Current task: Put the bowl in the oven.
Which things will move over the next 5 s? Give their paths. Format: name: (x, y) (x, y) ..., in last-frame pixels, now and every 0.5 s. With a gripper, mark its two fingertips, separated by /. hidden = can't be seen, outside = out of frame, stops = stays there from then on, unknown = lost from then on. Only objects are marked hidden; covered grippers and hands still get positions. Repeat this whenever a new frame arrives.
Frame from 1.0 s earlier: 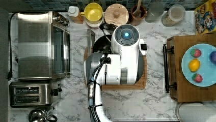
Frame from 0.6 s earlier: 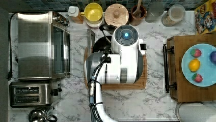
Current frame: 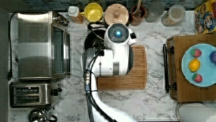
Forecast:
black bowl: (99, 44) (84, 49) (75, 52) (69, 53) (64, 53) hidden hidden hidden hidden hidden (59, 52)
gripper: (114, 51)/(111, 50) (98, 54)/(95, 53) (91, 55)/(88, 55) (82, 56)/(80, 55) (74, 53)/(71, 53) (66, 54)/(63, 53) (66, 51)/(63, 51) (67, 53)/(63, 53) (68, 53)/(60, 51) (67, 49)/(60, 44) (72, 44)/(65, 38)

